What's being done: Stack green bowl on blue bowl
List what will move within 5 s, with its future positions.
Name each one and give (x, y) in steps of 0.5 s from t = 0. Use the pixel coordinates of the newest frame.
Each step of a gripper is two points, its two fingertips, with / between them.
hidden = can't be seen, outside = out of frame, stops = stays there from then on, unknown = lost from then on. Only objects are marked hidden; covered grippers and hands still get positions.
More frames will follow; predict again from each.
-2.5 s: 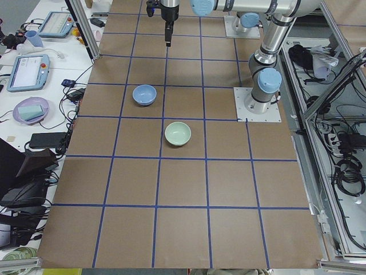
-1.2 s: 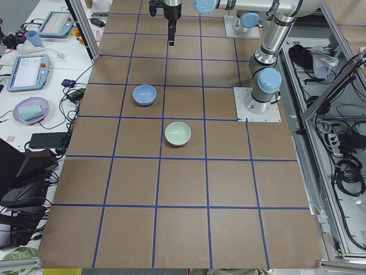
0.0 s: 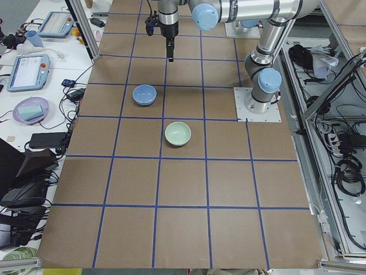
black two-finger gripper: (170, 61)/(170, 56) (172, 93)/(172, 86) (173, 123)/(173, 116) (174, 133)/(174, 125) (175, 143)/(175, 135) (176, 153)/(176, 144) (176, 154)/(176, 145) (176, 155)/(176, 145) (176, 154)/(176, 146) stops

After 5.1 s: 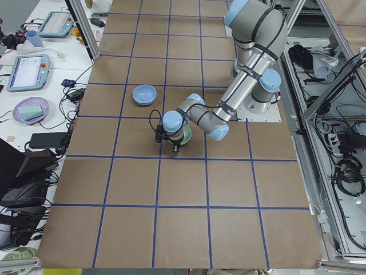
green bowl: (178, 134) (178, 134) (178, 134) (178, 132) (178, 130) (173, 119) (168, 109) (161, 99) (153, 90) (145, 82) (143, 85)
black two-finger gripper: (176, 151)/(176, 147) (176, 151)/(176, 147) (176, 151)/(176, 147) (176, 149)/(176, 145) (175, 146)/(175, 142) (170, 137)/(170, 133) (165, 127)/(165, 123) (158, 117)/(158, 113) (151, 107)/(151, 104) (144, 100)/(144, 96) (141, 102)/(142, 98)

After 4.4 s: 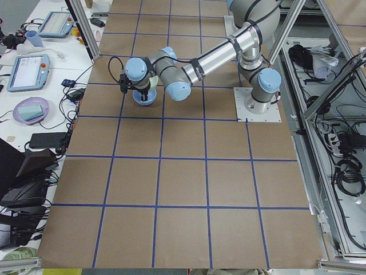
green bowl: (146, 82) (144, 85) (142, 88) (142, 88) (143, 91) (144, 93) stops
black two-finger gripper: (144, 99)/(144, 96) (142, 101)/(142, 98) (140, 104)/(140, 100) (140, 104)/(141, 100) (141, 105)/(141, 99) (141, 103)/(141, 96) (141, 94)/(142, 88) (146, 81)/(146, 75) (156, 62)/(156, 56) (164, 50)/(164, 46) (169, 45)/(169, 41)

